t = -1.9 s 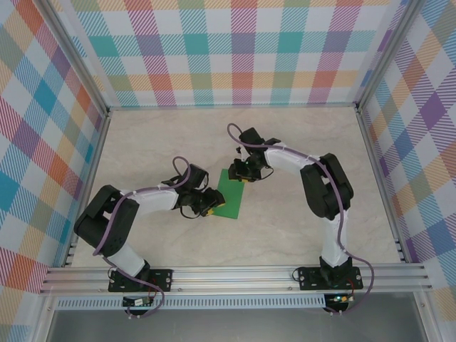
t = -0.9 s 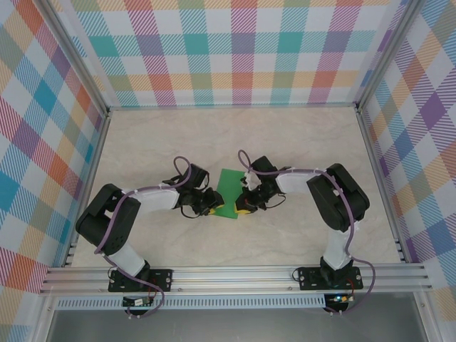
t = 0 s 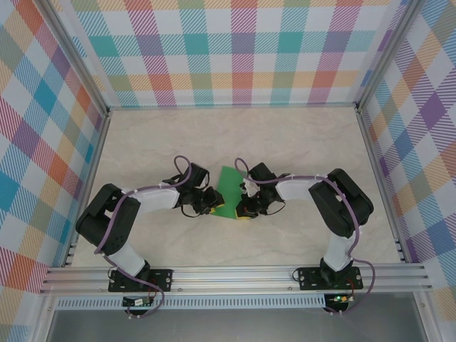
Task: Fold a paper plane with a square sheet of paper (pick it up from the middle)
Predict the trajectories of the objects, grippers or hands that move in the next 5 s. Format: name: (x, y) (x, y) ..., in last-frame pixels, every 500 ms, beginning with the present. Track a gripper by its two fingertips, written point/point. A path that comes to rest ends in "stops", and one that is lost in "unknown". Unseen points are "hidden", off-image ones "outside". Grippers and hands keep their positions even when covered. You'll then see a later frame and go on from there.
robot's left gripper: (220, 207)/(223, 205) (222, 207)/(226, 204) (226, 203)/(230, 200) (230, 200)/(235, 196) (230, 201)/(237, 195) (230, 200)/(235, 196) (231, 200)/(234, 197) (232, 197)/(236, 194) stops
robot's right gripper: (237, 217)/(237, 217) (234, 202)/(234, 202) (234, 201)/(234, 201) (236, 199)/(236, 199) (243, 191)/(249, 194) (236, 194)/(241, 197) (236, 197)/(238, 199) (237, 193)/(237, 193) (239, 195)/(239, 195) stops

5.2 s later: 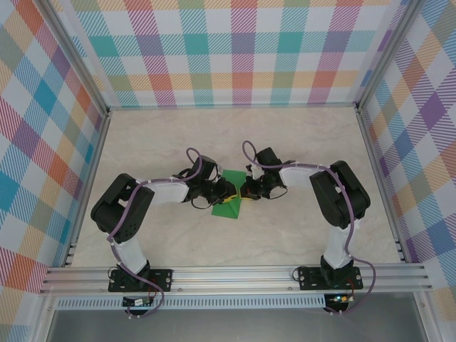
robot's left gripper: (234, 197)/(237, 195) (234, 198)/(236, 196) (233, 200)/(236, 198) (233, 200)/(235, 198) (231, 202)/(234, 200) stops

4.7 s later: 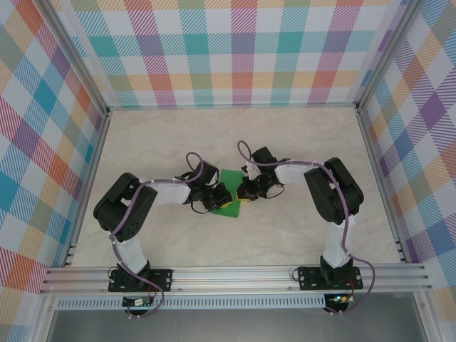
robot's left gripper: (230, 203)/(231, 202) (232, 196)/(234, 195) (230, 196)/(231, 196) (222, 191)/(222, 191) (210, 183)/(211, 183) (226, 192)/(226, 192) (226, 194)/(226, 194) stops
robot's right gripper: (237, 199)/(237, 199) (238, 198)/(239, 198) (239, 198)/(239, 198) (240, 197)/(240, 197) (240, 196)/(240, 196) (240, 196)/(240, 196) (238, 191)/(238, 191) (231, 210)/(231, 210) (227, 203)/(227, 203) (229, 207)/(229, 207) (231, 210)/(231, 210)

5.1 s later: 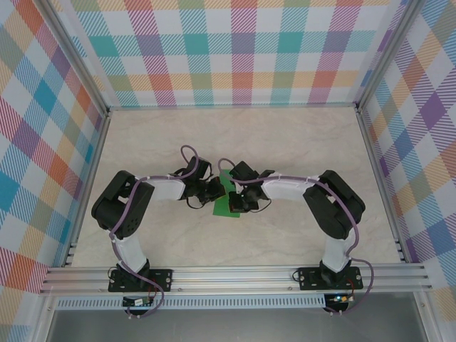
robot's left gripper: (224, 195)/(224, 195) (224, 195)/(224, 195) (224, 195)/(224, 195) (224, 195)/(224, 195) (224, 195)/(224, 195) (224, 195)/(224, 195) (224, 194)/(224, 194) (211, 188)/(213, 187) (203, 183)/(214, 175) (204, 193)/(218, 179) (212, 195)/(225, 181)
robot's right gripper: (232, 211)/(232, 211) (238, 219)/(238, 219) (226, 201)/(226, 201) (229, 204)/(229, 204) (245, 224)/(245, 224) (231, 202)/(231, 202) (233, 207)/(233, 207) (232, 208)/(232, 208) (230, 189)/(240, 191) (234, 194)/(240, 195) (237, 193)/(238, 193)

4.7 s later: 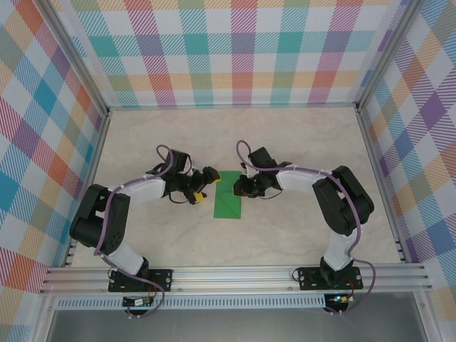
green folded paper: (228, 194) (228, 194) (228, 194) (229, 193) (227, 190) (216, 176) (192, 171) (194, 176) (207, 183) (215, 188) (217, 189)
robot's left gripper: (207, 195)/(220, 180) (215, 197)/(227, 184) (222, 199)/(229, 191) (226, 194)/(230, 191) (230, 191)/(230, 191) (211, 166)/(211, 166) (188, 163)/(188, 163) (206, 176)/(206, 176) (218, 188)/(224, 191) (231, 194)/(245, 197) (231, 195)/(236, 196)
robot's right gripper: (234, 193)/(237, 194) (239, 193)/(239, 193) (239, 193)/(239, 193) (239, 192)/(242, 193) (244, 178)/(258, 184) (259, 169)/(279, 177) (268, 178)/(290, 187) (274, 182)/(297, 191) (276, 182)/(299, 192) (275, 184)/(297, 193) (262, 187)/(273, 193)

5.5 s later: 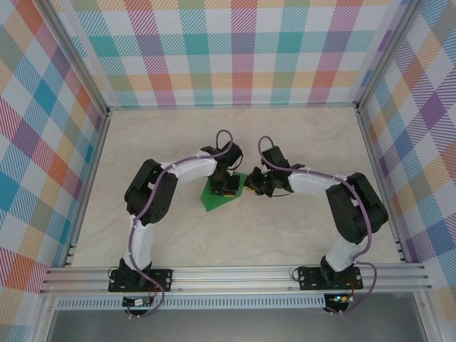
green folded paper: (222, 189) (229, 187) (227, 187) (227, 188) (227, 194) (231, 197) (235, 199) (238, 202) stops
robot's left gripper: (231, 195)/(232, 195) (235, 170)/(244, 169) (196, 177)/(210, 170) (167, 179)/(189, 167) (160, 189)/(182, 175) (169, 190)/(190, 176) (201, 187)/(218, 178) (229, 196)/(236, 192) stops
robot's right gripper: (245, 185)/(248, 187) (251, 178)/(254, 181) (240, 179)/(247, 183) (211, 180)/(219, 182) (210, 197)/(217, 198) (220, 210)/(227, 209) (228, 204)/(243, 202) (244, 202)/(261, 209) (244, 207)/(259, 214) (243, 210)/(256, 217) (243, 214)/(255, 219)

